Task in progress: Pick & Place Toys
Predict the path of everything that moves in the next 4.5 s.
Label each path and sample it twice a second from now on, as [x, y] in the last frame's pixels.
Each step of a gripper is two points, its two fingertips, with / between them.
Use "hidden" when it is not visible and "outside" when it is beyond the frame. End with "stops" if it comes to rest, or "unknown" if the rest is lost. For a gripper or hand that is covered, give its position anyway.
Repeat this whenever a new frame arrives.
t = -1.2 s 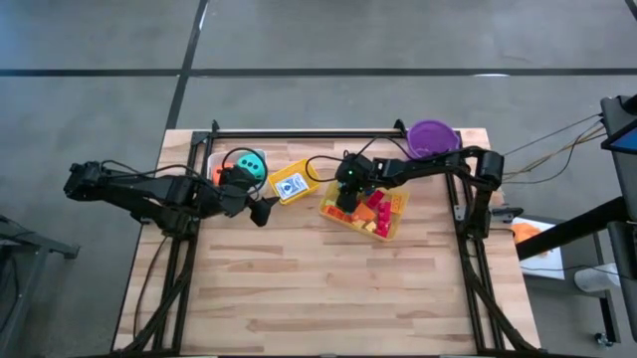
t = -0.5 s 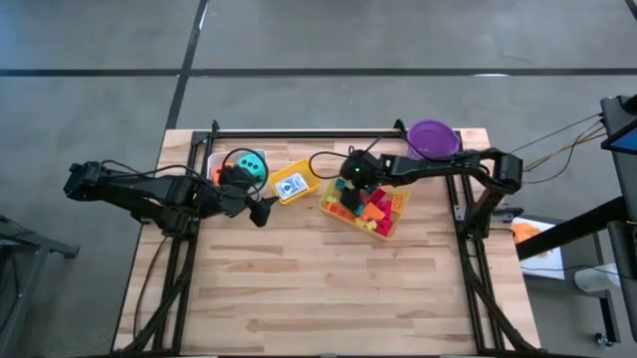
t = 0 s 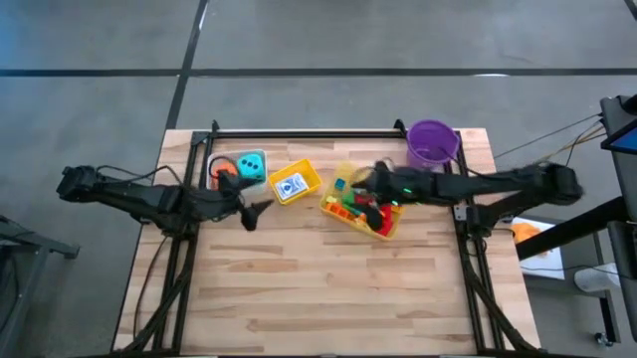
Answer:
robot's left gripper: [258, 179]/[273, 197] [261, 184]/[270, 204] [257, 184]/[267, 203] [257, 185]/[267, 204] [255, 189]/[266, 209] stops
robot's right gripper: [345, 205]/[349, 188] [379, 220]/[380, 202] [399, 216]/[399, 197] [401, 222]/[400, 204] stops

